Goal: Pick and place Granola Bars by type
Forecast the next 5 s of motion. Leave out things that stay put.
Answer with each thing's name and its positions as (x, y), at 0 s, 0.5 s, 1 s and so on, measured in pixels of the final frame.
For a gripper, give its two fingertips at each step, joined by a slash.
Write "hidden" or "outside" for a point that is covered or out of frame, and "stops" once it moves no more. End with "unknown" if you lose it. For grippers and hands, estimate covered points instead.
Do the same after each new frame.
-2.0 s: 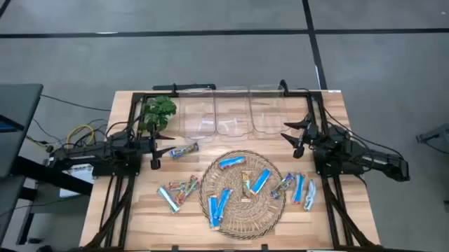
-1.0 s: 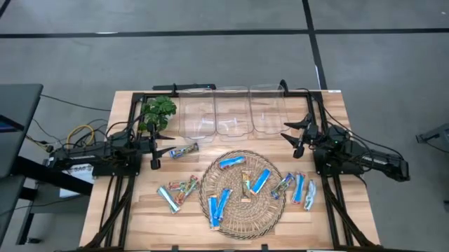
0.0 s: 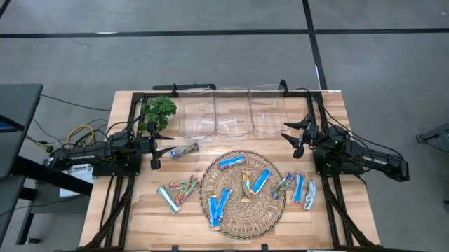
silver and teal granola bar: (168, 200) (168, 200) (168, 200) (168, 200) (168, 200) (168, 200) (168, 200) hidden hidden hidden (177, 206)
robot's left gripper: (175, 139)/(176, 147) (176, 142)/(175, 146) (176, 144)/(175, 146) (174, 146)/(174, 149) (183, 160)/(183, 164) (180, 173)/(179, 177) (163, 192)/(161, 199) (171, 198)/(166, 206) (170, 197)/(165, 204) (170, 198)/(167, 202) (180, 209)/(178, 211)

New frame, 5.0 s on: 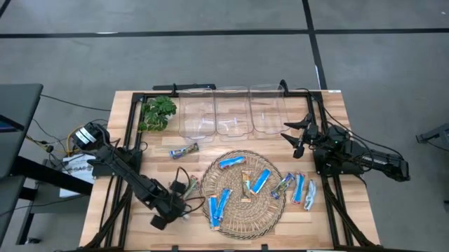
silver and teal granola bar: (177, 206) (196, 193) (215, 180) (234, 167) (225, 103) (224, 102) (226, 107) (228, 111) (229, 115) stops
robot's left gripper: (180, 209)/(178, 211) (216, 219)/(214, 223) (222, 215)/(220, 218) (238, 163)/(238, 166) (227, 99)/(228, 101) (226, 100)/(227, 102) (229, 111)/(230, 114) (227, 106)/(229, 113) (227, 105)/(230, 112) (228, 106)/(231, 115) (228, 107)/(231, 117)

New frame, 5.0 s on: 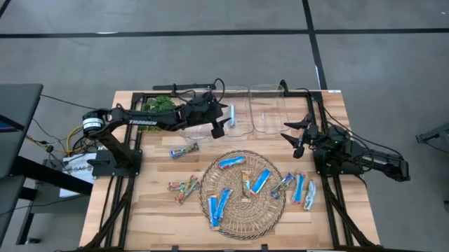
blue and orange granola bar: (187, 190) (187, 190) (187, 190) (187, 190) hidden hidden hidden hidden hidden (216, 188) (225, 162)
robot's left gripper: (228, 107)/(231, 117) (232, 125)/(234, 135) (221, 157)/(220, 167) (194, 180)/(194, 190) (181, 180)/(185, 189) (183, 180)/(187, 189) (187, 182)/(190, 192) (188, 183)/(190, 189) (193, 189)/(193, 192) (219, 183)/(219, 186) (236, 171)/(236, 173)

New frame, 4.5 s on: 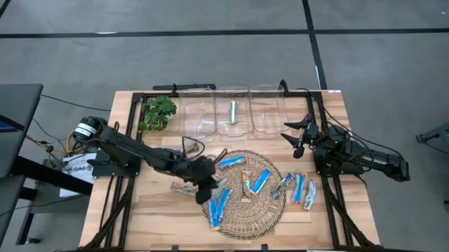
blue and orange granola bar: (216, 188) (225, 162) (235, 136) (217, 108) hidden hidden (201, 118) stops
robot's left gripper: (219, 183)/(219, 186) (236, 171)/(236, 173) (238, 137)/(238, 139) (216, 103)/(217, 105) (193, 107)/(195, 109) (194, 108)/(196, 112) (195, 108)/(199, 114) (195, 114)/(199, 121) (180, 137)/(184, 143) (173, 149)/(177, 155) (177, 147)/(180, 154)

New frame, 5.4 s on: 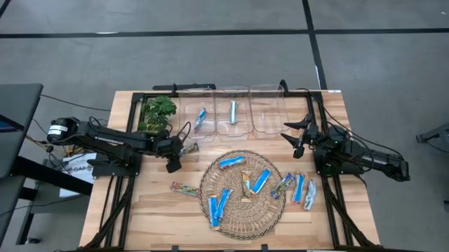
purple and tan granola bar: (184, 150) (184, 150) (184, 150) (185, 153) (189, 159) (198, 158) (207, 147) (217, 123) (244, 107) (265, 102) (272, 113)
robot's left gripper: (177, 147)/(180, 157) (177, 148)/(181, 158) (177, 152)/(179, 156) (179, 159)/(179, 159) (183, 159)/(183, 160) (192, 161)/(193, 162) (203, 148)/(203, 149) (212, 127)/(212, 128) (237, 110)/(237, 111) (256, 102)/(256, 103) (263, 109)/(263, 110)

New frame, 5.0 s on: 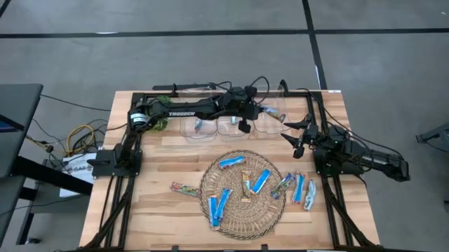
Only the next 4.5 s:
purple and tan granola bar: (272, 113) (269, 112) (265, 122) stops
robot's left gripper: (263, 109)/(263, 110) (261, 105)/(261, 108) (260, 102)/(261, 110) (252, 114)/(252, 123) (234, 140)/(234, 148) (220, 154)/(220, 163) (225, 160)/(226, 168) (226, 158)/(228, 166) (226, 159)/(227, 165) (232, 160)/(233, 161)

